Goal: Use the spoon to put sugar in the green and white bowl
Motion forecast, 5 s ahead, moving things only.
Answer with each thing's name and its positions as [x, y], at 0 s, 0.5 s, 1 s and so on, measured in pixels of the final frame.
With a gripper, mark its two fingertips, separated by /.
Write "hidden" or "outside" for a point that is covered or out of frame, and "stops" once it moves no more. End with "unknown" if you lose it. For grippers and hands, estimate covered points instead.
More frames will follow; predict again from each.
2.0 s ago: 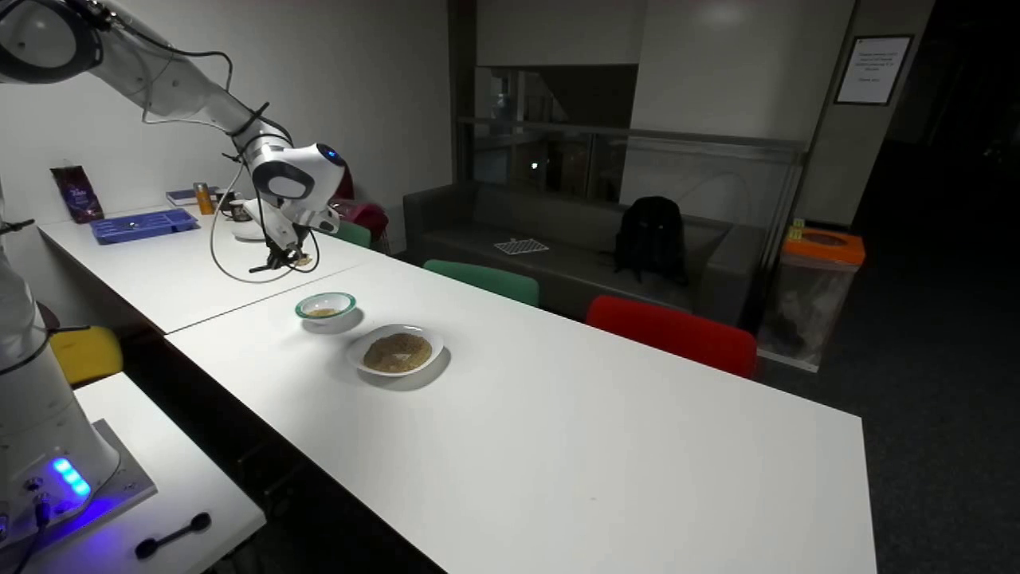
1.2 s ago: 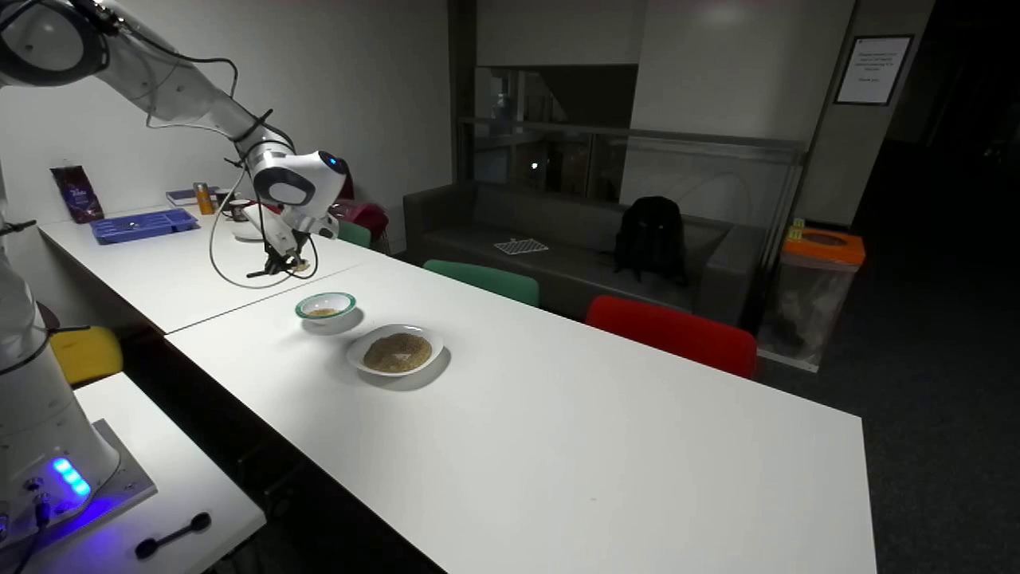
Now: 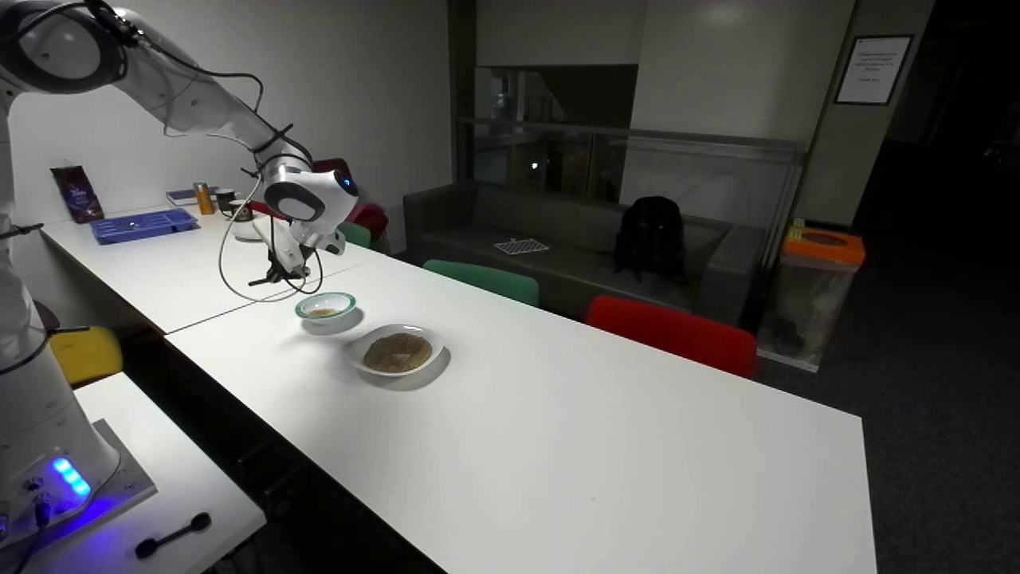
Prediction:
black-handled spoon: [280, 277] [276, 278] [276, 276] [276, 274] [276, 273] [280, 274] [283, 276] [287, 277] [295, 277] [298, 273] [306, 262]
gripper: [273, 283]/[270, 280] [268, 284]/[266, 281] [267, 281]/[265, 277] [266, 279]/[264, 275] [267, 277]/[265, 273] [266, 276]/[265, 272] [267, 276]/[265, 272] [278, 280]/[277, 276] [287, 280]/[285, 276] [289, 277]/[288, 273] [297, 268]/[295, 264]

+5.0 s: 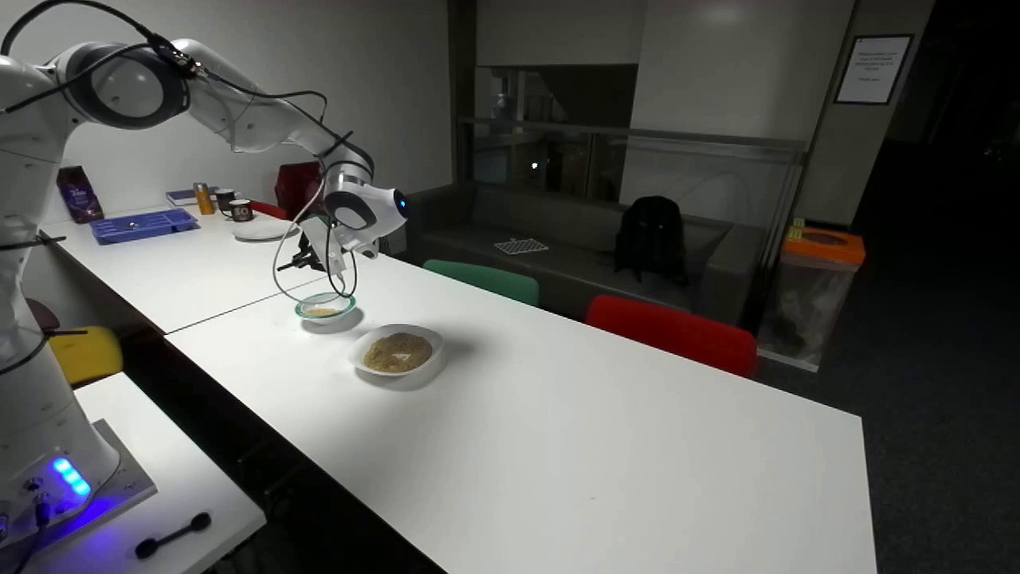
black-handled spoon: [306, 262] [321, 266] [333, 270] [338, 291] [337, 315] [332, 337] [338, 352] [349, 357] [359, 359] stops
gripper: [297, 268]/[295, 264] [313, 275]/[310, 271] [327, 275]/[324, 271] [338, 294]/[334, 291] [331, 324]/[328, 321] [324, 341]/[322, 338] [326, 359]/[324, 356] [341, 362]/[338, 359] [350, 362]/[347, 358] [356, 374]/[343, 360] [364, 365]/[346, 345]

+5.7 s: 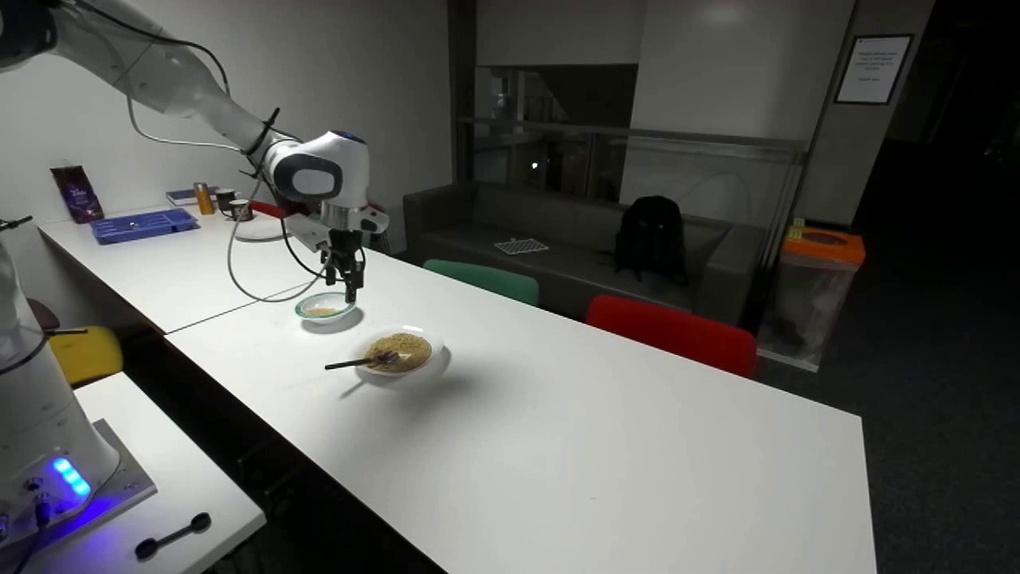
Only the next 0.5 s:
gripper: [351, 304]/[332, 288] [332, 278]/[313, 266]

